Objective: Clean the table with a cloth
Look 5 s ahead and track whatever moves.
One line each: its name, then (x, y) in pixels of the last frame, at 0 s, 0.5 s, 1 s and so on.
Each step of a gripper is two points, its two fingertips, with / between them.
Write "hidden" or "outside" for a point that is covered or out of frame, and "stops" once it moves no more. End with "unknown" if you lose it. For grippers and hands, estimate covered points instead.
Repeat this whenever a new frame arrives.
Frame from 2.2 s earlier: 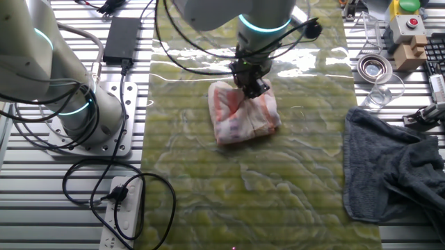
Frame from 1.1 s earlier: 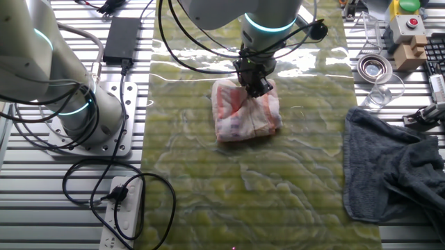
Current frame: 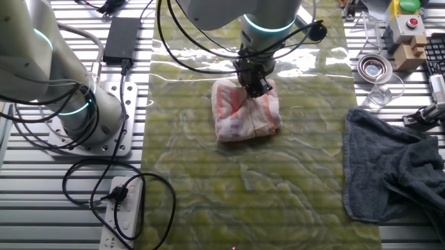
pink and white folded cloth: (246, 110) (246, 110) (246, 110) (246, 110) (246, 110) (247, 109) (248, 109) (249, 108) (254, 109) (264, 114) (275, 118)
gripper: (246, 93)/(248, 95) (247, 93)/(249, 95) (247, 93)/(249, 95) (247, 93)/(248, 95) (247, 93)/(248, 95) (247, 92)/(248, 95) (248, 93)/(250, 95) (252, 93)/(254, 96) (257, 94)/(259, 97) (267, 100)/(269, 103) (281, 105)/(283, 108)

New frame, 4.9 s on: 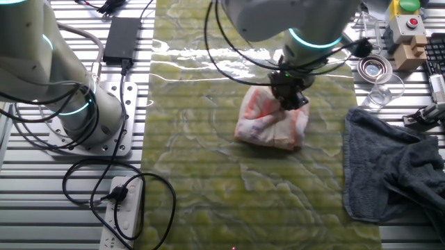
pink and white folded cloth: (273, 118) (285, 119) (302, 119) (314, 111) (318, 105) (320, 98) (317, 90) (312, 79) (305, 76) (294, 80) (290, 83)
gripper: (279, 105)/(281, 108) (293, 106)/(295, 109) (308, 105)/(311, 108) (318, 98)/(320, 101) (322, 92)/(324, 94) (321, 83)/(323, 86) (320, 74)/(322, 77) (315, 62)/(316, 65) (304, 63)/(305, 65) (292, 67)/(293, 69) (288, 69)/(290, 71)

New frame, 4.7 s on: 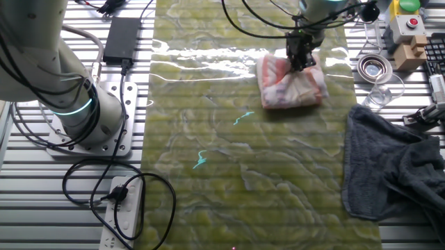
pink and white folded cloth: (291, 81) (289, 84) (279, 91) (270, 98) (267, 101) (267, 100) (267, 100) (267, 100) (263, 98) (257, 95) (248, 88)
gripper: (290, 68)/(292, 70) (287, 70)/(289, 73) (280, 76)/(281, 79) (270, 82)/(271, 84) (266, 84)/(268, 86) (267, 84)/(268, 86) (267, 83)/(268, 86) (266, 83)/(267, 86) (263, 82)/(264, 84) (257, 77)/(258, 80) (249, 72)/(250, 75)

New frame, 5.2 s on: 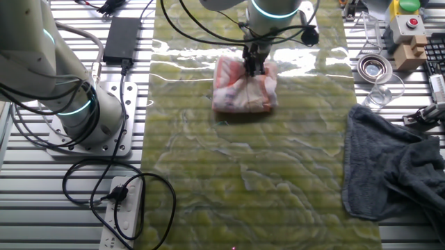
pink and white folded cloth: (245, 85) (244, 78) (252, 74) (264, 70) (275, 67) (283, 63) (292, 57) (292, 56) (286, 58) (271, 55) (260, 49)
gripper: (247, 68)/(248, 71) (252, 63)/(252, 66) (263, 61)/(263, 64) (275, 58)/(275, 61) (285, 55)/(286, 57) (293, 51)/(294, 54) (300, 42)/(300, 45) (299, 44)/(299, 47) (292, 44)/(292, 47) (275, 40)/(276, 43) (268, 35)/(268, 38)

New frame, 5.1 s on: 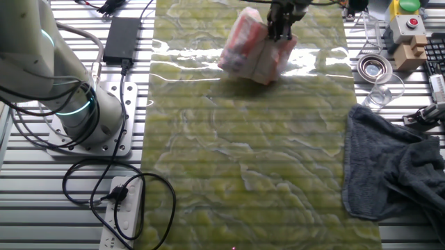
pink and white folded cloth: (258, 48) (254, 44) (255, 46) (257, 48) (259, 49) (261, 50) (263, 52) (264, 53) (257, 40) (249, 27) (242, 13)
gripper: (267, 34)/(267, 37) (265, 32)/(265, 35) (266, 35)/(267, 38) (266, 35)/(267, 38) (266, 35)/(267, 38) (271, 39)/(271, 43) (272, 41)/(273, 44) (272, 40)/(273, 43) (259, 12)/(260, 15) outside outside/(251, 3)

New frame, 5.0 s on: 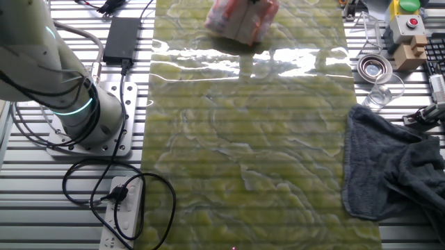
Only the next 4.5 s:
gripper: outside/(251, 1) outside/(251, 8) outside/(252, 12) (240, 10)/(244, 19) (240, 16)/(240, 16) stops

